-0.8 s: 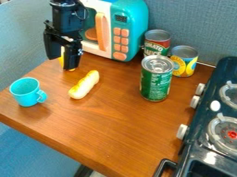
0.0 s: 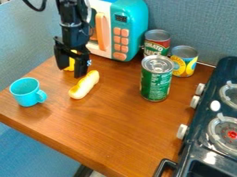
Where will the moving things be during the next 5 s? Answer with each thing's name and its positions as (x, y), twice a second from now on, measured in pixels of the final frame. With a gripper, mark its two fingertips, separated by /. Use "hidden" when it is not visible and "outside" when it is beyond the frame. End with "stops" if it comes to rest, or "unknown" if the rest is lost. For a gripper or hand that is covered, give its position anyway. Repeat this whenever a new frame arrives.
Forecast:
toy bread loaf: (84, 85) (83, 85) (80, 85) (80, 85) (88, 91) (97, 96) (110, 110) (123, 125) (131, 131) stops
black robot gripper: (64, 68)/(79, 76) (67, 77)/(84, 84) (68, 85)/(86, 92) (72, 87)/(87, 94) (81, 93)/(96, 102) (89, 100)/(104, 110) (100, 113)/(117, 123) (112, 127)/(130, 137) (112, 123)/(130, 134) (94, 99)/(114, 109) (76, 74)/(97, 85)

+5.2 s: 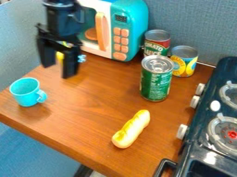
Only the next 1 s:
black robot gripper: (49, 66)/(68, 77) (17, 55)/(31, 65) (11, 54)/(24, 62)

